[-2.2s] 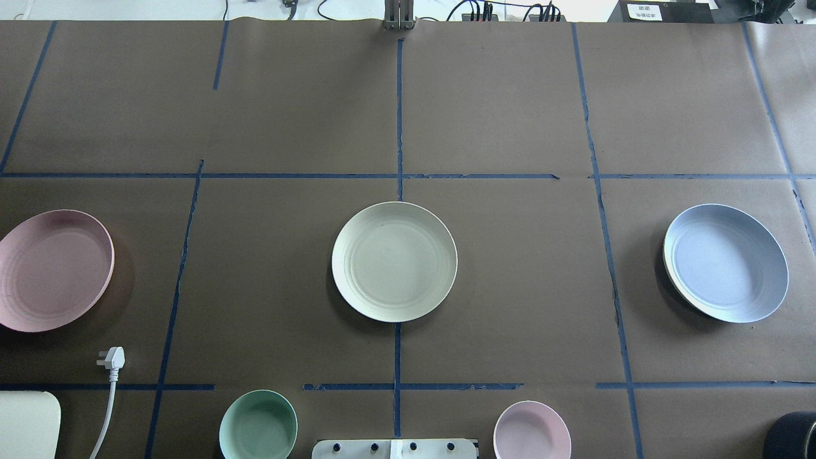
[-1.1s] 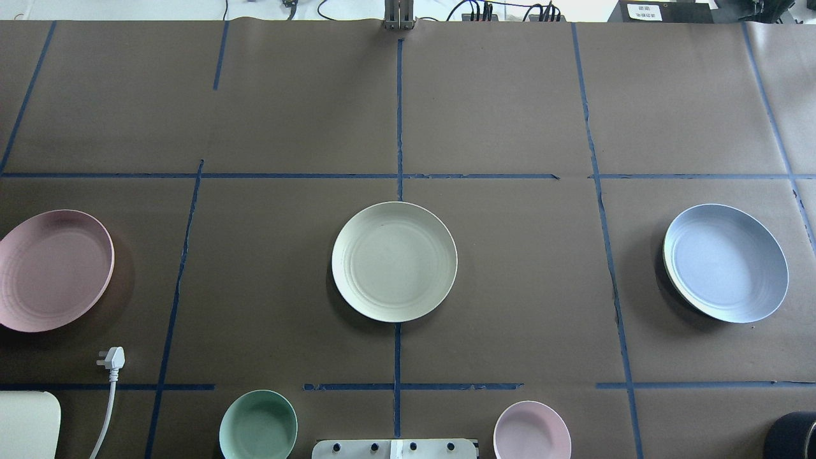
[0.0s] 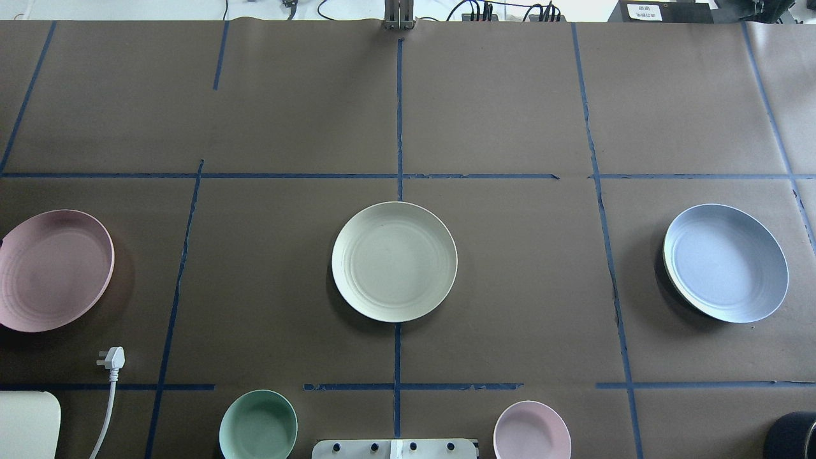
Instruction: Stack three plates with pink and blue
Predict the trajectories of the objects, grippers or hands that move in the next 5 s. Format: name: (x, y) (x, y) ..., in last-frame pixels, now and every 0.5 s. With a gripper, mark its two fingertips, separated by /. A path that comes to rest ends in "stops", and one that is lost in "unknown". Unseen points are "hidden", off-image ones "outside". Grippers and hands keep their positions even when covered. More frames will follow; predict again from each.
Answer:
pink plate: (54, 270) (149, 254) (245, 237) (331, 229) (377, 252) (396, 262) stops
blue plate: (726, 263) (726, 263) (726, 263) (726, 263) (726, 263) (726, 263) (726, 263) (726, 263) (683, 254) (620, 243) (486, 238)
robot's left gripper: outside/(20, 256) (23, 262)/(28, 262) (130, 215)/(132, 215) (289, 225)/(290, 225) (338, 253)/(340, 253) (318, 239)/(344, 242) (286, 223)/(324, 223) (286, 222)/(324, 222) (287, 222)/(326, 220) (288, 218)/(326, 217) (284, 209)/(323, 207)
robot's right gripper: outside outside outside outside outside outside (772, 224)/(811, 223) (756, 240)/(789, 244) (759, 256)/(769, 257) (673, 241)/(675, 241) (502, 226)/(504, 227)

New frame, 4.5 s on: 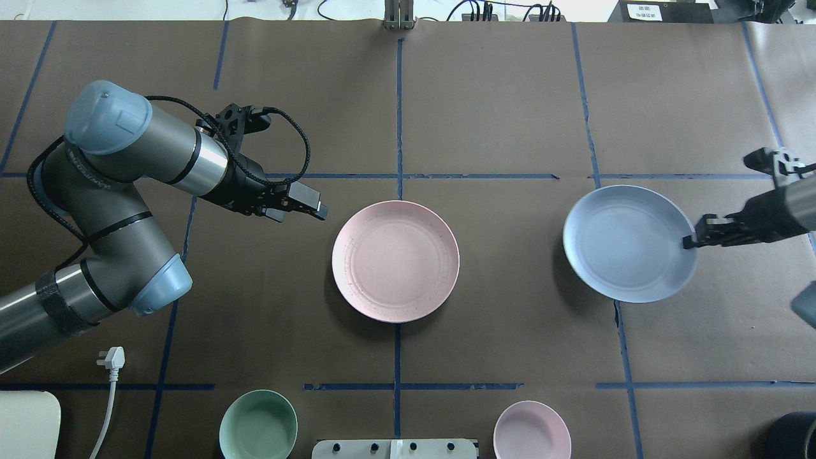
blue plate: (630, 244) (495, 238) (403, 238) (400, 248) (397, 258) stops
robot's left gripper: (288, 219)/(327, 218) (284, 210)/(323, 208) (280, 205)/(319, 202) (263, 201)/(301, 197) (117, 170)/(151, 170) outside outside outside outside stops
robot's right gripper: (685, 242)/(687, 242) (509, 225)/(511, 226) (453, 251)/(455, 251) (470, 234)/(495, 242) (648, 182)/(687, 191) outside outside outside outside outside outside

